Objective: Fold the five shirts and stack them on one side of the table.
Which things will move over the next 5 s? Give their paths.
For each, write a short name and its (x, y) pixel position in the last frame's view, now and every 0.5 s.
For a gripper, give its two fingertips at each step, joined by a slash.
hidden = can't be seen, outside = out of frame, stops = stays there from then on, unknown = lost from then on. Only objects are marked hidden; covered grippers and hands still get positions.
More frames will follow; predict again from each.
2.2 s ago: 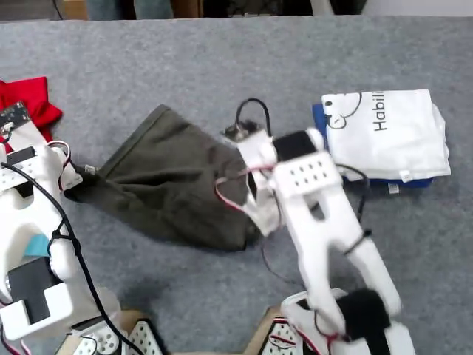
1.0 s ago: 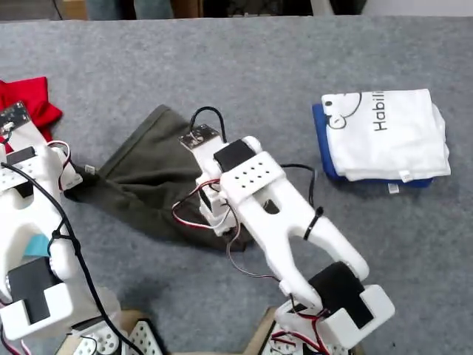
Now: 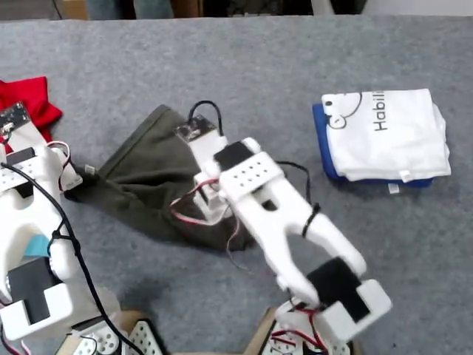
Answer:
right gripper: (217, 217)/(227, 211) (262, 222)/(270, 218) (238, 210)/(248, 203) (222, 221)/(234, 214) (234, 221)/(244, 214) (229, 225)/(243, 218) (218, 231)/(236, 223) (215, 229)/(234, 221) (214, 230)/(234, 222) (217, 236)/(235, 228) (226, 238)/(239, 231)

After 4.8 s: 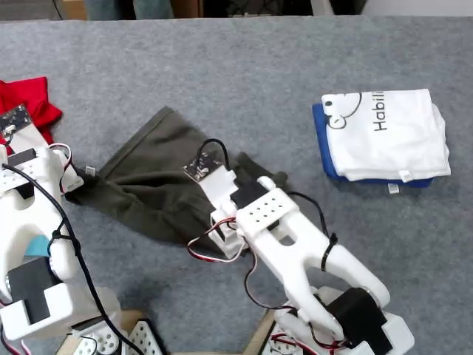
dark olive t-shirt: (183, 185) (183, 185) (179, 179) (188, 153) (219, 145) (240, 196) (192, 174) (188, 145) (194, 185) (195, 203) (195, 207)
left gripper: (71, 194)/(77, 189) (71, 194)/(77, 189) (68, 170)/(74, 165) (44, 117)/(50, 112) (18, 119)/(26, 116) (28, 186)/(37, 184) (69, 97)/(76, 94) (78, 57)/(85, 54) (84, 115)/(90, 112) (86, 189)/(92, 186) (95, 221)/(101, 217)
right gripper: (218, 240)/(236, 231) (237, 236)/(244, 231) (243, 201)/(251, 197) (304, 147)/(315, 142) (400, 101)/(416, 97) (440, 78)/(457, 75) (269, 44)/(277, 41) (262, 18)/(271, 16) (265, 83)/(273, 81) (262, 197)/(269, 192) (283, 223)/(290, 218)

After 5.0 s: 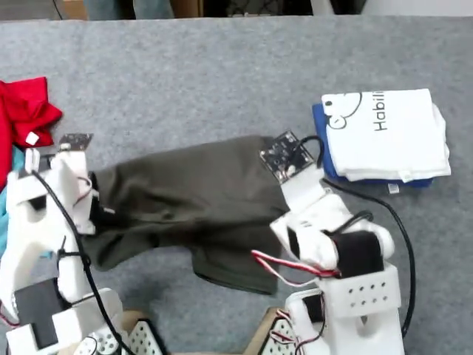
dark olive t-shirt: (195, 207) (194, 210) (192, 214) (190, 214) (190, 214) (189, 212) (189, 212) (189, 212) (189, 212) (207, 209) (204, 208)
left gripper: (95, 221)/(101, 217) (100, 233)/(109, 224) (106, 244)/(118, 232) (60, 202)/(76, 193) (74, 184)/(93, 175) (79, 164)/(96, 155) (74, 160)/(83, 153) (79, 191)/(87, 186) (88, 230)/(95, 226) (120, 197)/(127, 194) (102, 212)/(114, 210)
right gripper: (283, 223)/(290, 218) (281, 232)/(297, 214) (280, 241)/(303, 209) (268, 200)/(290, 183) (264, 161)/(281, 155) (273, 141)/(288, 139) (279, 131)/(290, 130) (275, 139)/(285, 137) (270, 151)/(279, 149) (265, 151)/(273, 149) (265, 151)/(273, 149)

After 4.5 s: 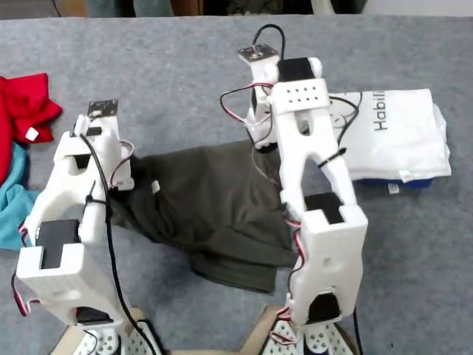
dark olive t-shirt: (207, 209) (204, 208) (202, 207) (201, 206) (201, 206) (198, 207) (193, 208) (189, 208) stops
left gripper: (120, 197)/(127, 194) (102, 212)/(114, 210) (83, 228)/(102, 227) (92, 224)/(102, 221) (90, 218)/(99, 215) (83, 224)/(93, 220) (74, 233)/(87, 227) (65, 242)/(81, 234) (68, 190)/(86, 177) (95, 176)/(123, 177) (83, 193)/(100, 193)

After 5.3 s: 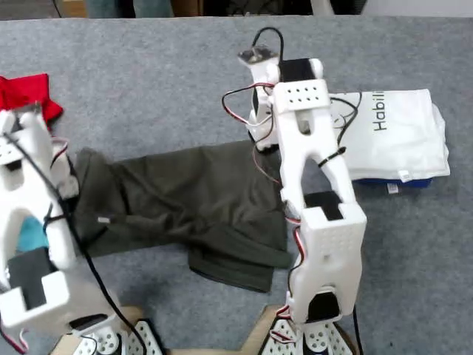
dark olive t-shirt: (188, 209) (184, 209) (180, 211) (180, 209) (181, 206) (180, 208) (192, 189) (197, 182) stops
left gripper: (69, 207)/(76, 202) (59, 243)/(68, 237) (19, 234)/(28, 229) (42, 199)/(51, 194) (66, 163)/(73, 159) (65, 169)/(72, 164) (63, 136)/(70, 131) (61, 124)/(69, 119) (66, 132)/(74, 127) (74, 144)/(83, 139) (83, 156)/(92, 151)
right gripper: (265, 152)/(274, 149) (265, 157)/(273, 155) (262, 141)/(279, 139) (269, 136)/(285, 135) (276, 130)/(291, 131) (247, 155)/(255, 153) (273, 132)/(281, 130) (279, 114)/(293, 113) (267, 130)/(285, 128) (252, 166)/(270, 161) (238, 202)/(256, 195)

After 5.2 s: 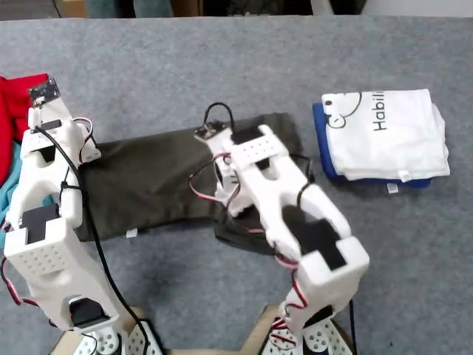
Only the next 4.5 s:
dark olive t-shirt: (197, 180) (197, 180) (197, 180) (197, 180) (194, 178) (191, 176) (187, 173) (187, 171) (187, 169) (188, 167)
right gripper: (232, 216)/(250, 209) (215, 246)/(232, 246) (230, 251)/(248, 253) (251, 240)/(263, 239) (263, 213)/(271, 210) (266, 183)/(274, 180) (268, 153)/(277, 150) (256, 148)/(265, 144) (240, 150)/(250, 144) (227, 151)/(238, 144)

